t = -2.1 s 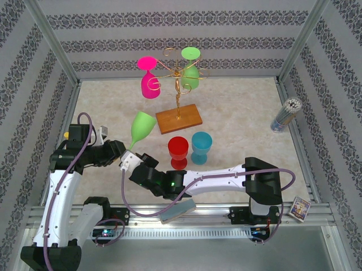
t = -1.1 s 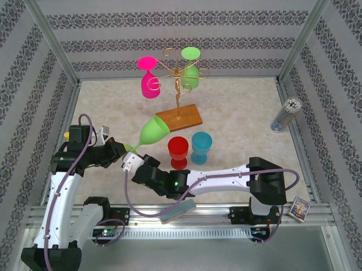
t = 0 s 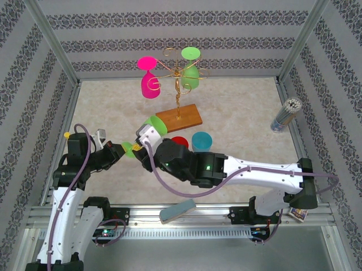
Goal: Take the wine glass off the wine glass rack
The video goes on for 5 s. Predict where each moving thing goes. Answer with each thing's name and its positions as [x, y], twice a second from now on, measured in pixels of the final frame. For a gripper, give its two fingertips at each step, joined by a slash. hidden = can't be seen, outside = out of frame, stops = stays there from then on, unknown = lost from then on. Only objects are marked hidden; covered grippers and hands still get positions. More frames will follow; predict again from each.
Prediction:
lime green plastic wine glass: [149, 134] [148, 135] [147, 135] [147, 135] [147, 136] [147, 137] [153, 133] [168, 147] [184, 160] [190, 165] [195, 168]
robot's left gripper: [126, 150]/[126, 150] [127, 150]/[127, 150] [129, 151]/[129, 151] [129, 151]/[129, 151] [129, 152]/[130, 151] [129, 152]/[130, 150] [125, 150]/[128, 147] [119, 143]/[124, 140] [115, 139]/[121, 136] stops
robot's right gripper: [135, 145]/[139, 141] [157, 126]/[164, 122] [154, 132]/[163, 127] [149, 135]/[156, 130] [150, 133]/[150, 133] [149, 134]/[150, 134] [156, 131]/[156, 131] [172, 144]/[173, 143] [186, 159]/[187, 159] [195, 165]/[195, 165] [196, 167]/[196, 167]

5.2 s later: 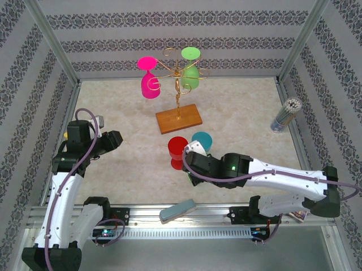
robot's left gripper: [115, 139]/[121, 136] [115, 139]/[121, 136] [115, 139]/[121, 136] [115, 139]/[121, 136] [115, 139]/[121, 136] [116, 130]/[122, 127] [118, 115]/[125, 113] [115, 106]/[123, 104] [116, 104]/[124, 102] [118, 99]/[125, 97] [118, 97]/[126, 95]
robot's right gripper: [193, 167]/[193, 167] [189, 168]/[189, 167] [188, 169]/[188, 168] [186, 170]/[191, 167] [187, 164]/[194, 161] [198, 140]/[204, 138] [211, 99]/[218, 100] [212, 64]/[220, 67] [206, 48]/[214, 51] [201, 46]/[208, 50] [198, 50]/[204, 53]

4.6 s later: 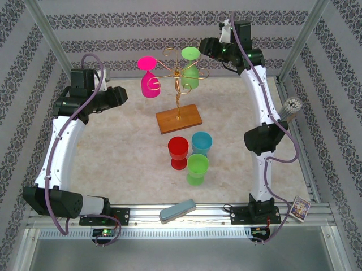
light green plastic wine glass: [191, 70] [191, 70] [191, 70] [191, 70] [190, 70] [193, 67] [198, 62] stops
robot's right gripper: [200, 47]/[207, 50] [197, 49]/[204, 52] [196, 48]/[202, 52] [195, 50]/[201, 53] [196, 50]/[200, 52] [197, 49]/[199, 51] [198, 46]/[198, 46] stops

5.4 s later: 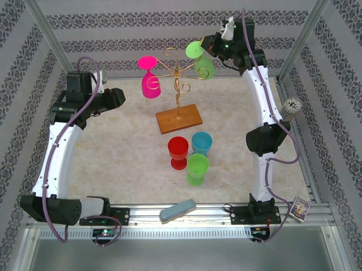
light green plastic wine glass: [201, 61] [198, 62] [195, 64] [192, 65] [188, 63] [186, 62] [188, 60] [194, 58] [205, 56] [217, 59] [224, 72]
robot's left gripper: [115, 98]/[123, 96] [115, 99]/[123, 96] [114, 100]/[122, 98] [113, 100]/[121, 98] [113, 100]/[121, 98] [112, 100]/[121, 98] [112, 100]/[120, 98] [112, 100]/[120, 98] [112, 100]/[120, 98] [112, 102]/[120, 100] [114, 109]/[122, 107]
robot's right gripper: [201, 44]/[202, 44] [201, 46]/[201, 46] [199, 46]/[199, 47] [192, 48]/[192, 48] [187, 45]/[188, 45] [187, 45]/[187, 45] [189, 42]/[189, 42] [195, 40]/[195, 40] [205, 37]/[205, 37] [217, 39]/[217, 40] [227, 54]/[227, 54]

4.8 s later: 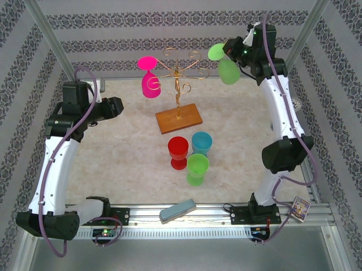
light green plastic wine glass: [225, 64] [223, 84] [208, 113] [186, 141] [152, 144] [145, 148] [140, 149] [141, 143] [144, 137] [145, 134] [146, 130]
robot's left gripper: [113, 106]/[121, 104] [113, 113]/[121, 111] [112, 122]/[120, 120] [111, 135]/[119, 133] [111, 142]/[119, 139] [108, 142]/[116, 139] [110, 145]/[116, 141] [112, 149]/[119, 143] [113, 151]/[120, 145] [117, 155]/[124, 149] [122, 154]/[127, 147]
robot's right gripper: [225, 46]/[225, 46] [222, 68]/[223, 68] [207, 103]/[207, 103] [180, 132]/[180, 132] [142, 140]/[142, 140] [129, 151]/[129, 150] [128, 152]/[128, 152] [127, 152]/[127, 152] [129, 156]/[129, 156] [129, 153]/[129, 153] [128, 153]/[128, 152]

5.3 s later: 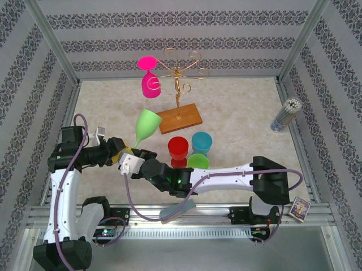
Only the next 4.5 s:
light green plastic wine glass: [146, 128] [146, 127] [146, 127] [146, 128] [146, 129] [147, 130] [147, 131] [146, 131] [144, 133] [141, 135]
robot's left gripper: [123, 153]/[128, 146] [126, 152]/[129, 146] [127, 150]/[129, 146] [128, 148]/[128, 147] stops
robot's right gripper: [128, 151]/[128, 151] [127, 153]/[127, 152] [127, 153]/[127, 152] [127, 155]/[127, 155] [127, 155]/[127, 155] [124, 159]/[127, 153] [120, 166]/[125, 155] [117, 173]/[123, 160] [131, 149]/[138, 138] [146, 130]/[155, 122]

